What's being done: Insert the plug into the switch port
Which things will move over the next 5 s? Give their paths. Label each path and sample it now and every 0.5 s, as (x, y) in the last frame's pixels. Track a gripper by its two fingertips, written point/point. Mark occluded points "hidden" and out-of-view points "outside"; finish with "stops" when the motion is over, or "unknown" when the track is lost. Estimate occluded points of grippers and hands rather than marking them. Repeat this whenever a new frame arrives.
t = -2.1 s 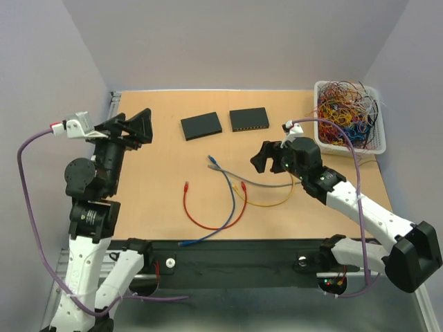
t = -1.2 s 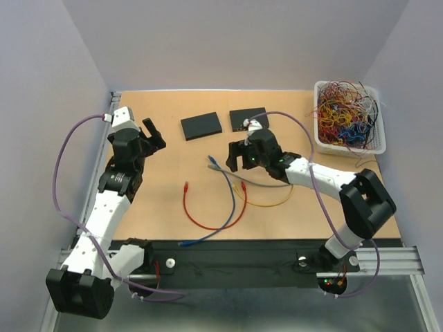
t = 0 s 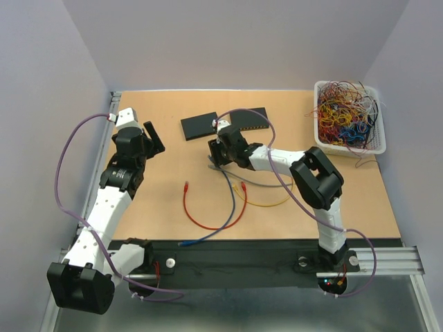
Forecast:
blue network cable: (233, 211) (230, 211) (222, 206) (215, 191) (231, 185) (234, 189) (239, 196) (241, 203) (241, 212) (241, 215) (243, 218)
grey network cable: (258, 185) (258, 185) (257, 189) (260, 204) (266, 207) (269, 208) stops
robot's left gripper: (139, 145)/(158, 138) (139, 145)/(158, 138) (140, 145)/(157, 139) (139, 145)/(157, 139) (153, 131)/(171, 132) (176, 129)/(190, 140) (186, 136)/(194, 149) (188, 144)/(193, 159) (187, 151)/(190, 167) (182, 142)/(188, 165) (184, 138)/(190, 160)
robot's right gripper: (213, 160)/(222, 156) (214, 162)/(216, 161) (202, 157)/(204, 156) (178, 139)/(178, 138) (205, 136)/(204, 136) (196, 145)/(196, 146) (192, 152)/(192, 152) (190, 155)/(188, 156) (188, 164)/(186, 164) (186, 171)/(184, 172) (190, 174)/(188, 174)

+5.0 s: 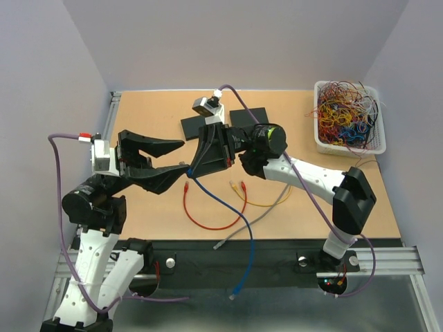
blue network cable: (243, 218) (234, 198) (226, 183) (222, 180) (218, 177) stops
robot's left gripper: (185, 139)/(190, 160) (187, 152)/(189, 167) (186, 157)/(186, 160) (184, 145)/(185, 147) (175, 123)/(176, 123) (169, 127)/(170, 126) (169, 128)/(171, 128) (169, 129)/(170, 129) stops
robot's right gripper: (190, 174)/(188, 174) (180, 167)/(178, 167) (180, 168)/(178, 168) (192, 157)/(180, 155) (193, 124)/(196, 116) (183, 151)/(187, 145) (175, 143)/(179, 138) (167, 142)/(171, 137) stops

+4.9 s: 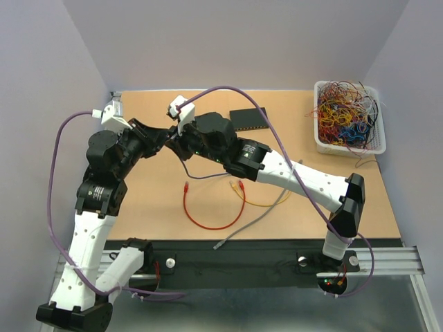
blue network cable: (215, 176) (218, 177) (221, 177) (221, 177) stops
robot's right gripper: (166, 139)/(168, 137) (178, 147)/(180, 145) (178, 143)/(180, 141) (180, 141)/(182, 139) (175, 146)/(178, 144) (174, 146)/(176, 145) (173, 147)/(178, 143) stops

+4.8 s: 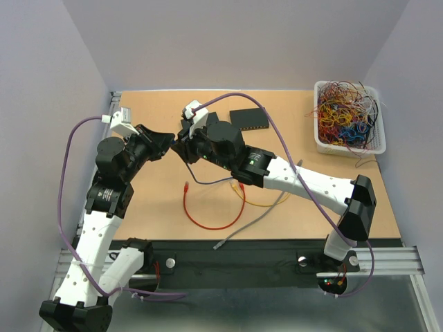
blue network cable: (220, 181) (226, 179) (232, 177) (238, 174) (253, 172) (259, 168) (258, 163) (261, 170) (268, 183) (277, 194) (273, 197)
black network switch: (201, 126) (201, 126) (201, 126) (201, 126) (201, 126) (201, 126) (202, 128) (200, 144) (198, 164) stops
robot's left gripper: (172, 134)/(173, 134) (172, 134)/(173, 134) (172, 134)/(172, 134) (166, 137)/(178, 132) (176, 123)/(188, 117) (178, 106)/(187, 101) (187, 112)/(195, 108) (192, 134)/(200, 130) (194, 148)/(202, 144) (190, 155)/(197, 150) (189, 156)/(196, 152)
robot's right gripper: (170, 145)/(175, 141) (171, 146)/(175, 142) (172, 144)/(174, 143) (209, 133)/(210, 132) (230, 124)/(232, 123) (229, 128)/(231, 128) (225, 127)/(226, 127) (221, 141)/(223, 141) (239, 153)/(240, 152) (230, 173)/(232, 172) (223, 174)/(225, 173)

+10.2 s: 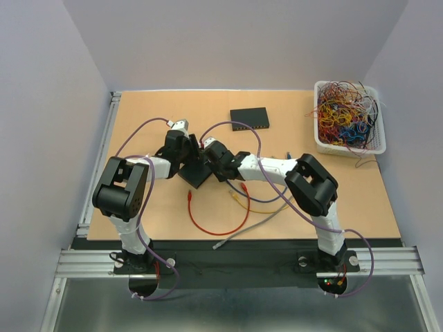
blue network cable: (267, 201) (268, 197) (269, 190) (269, 186) (270, 182) (274, 177) (278, 175) stops
red network cable: (224, 234) (224, 234) (226, 231) (229, 227) (232, 223) (238, 217) (240, 215) (240, 215) (238, 215) (235, 216) (232, 221)
black network switch: (199, 167) (199, 167) (201, 165) (201, 162) (202, 159) (207, 160) (212, 162) stops
robot's left gripper: (194, 154)/(203, 153) (195, 154)/(204, 153) (196, 153)/(205, 152) (198, 152)/(207, 151) (197, 147)/(206, 146) (203, 150)/(213, 149) (200, 151)/(209, 149) (192, 143)/(203, 140) (192, 143)/(202, 141) (187, 138)/(197, 135) (193, 132)/(203, 134)
robot's right gripper: (222, 173)/(223, 172) (221, 172)/(222, 170) (221, 169)/(222, 167) (221, 167)/(222, 165) (218, 159)/(220, 158) (221, 160)/(229, 154) (231, 146)/(244, 140) (256, 174)/(265, 173) (257, 181)/(260, 180) (255, 178)/(255, 178) (227, 171)/(227, 171)

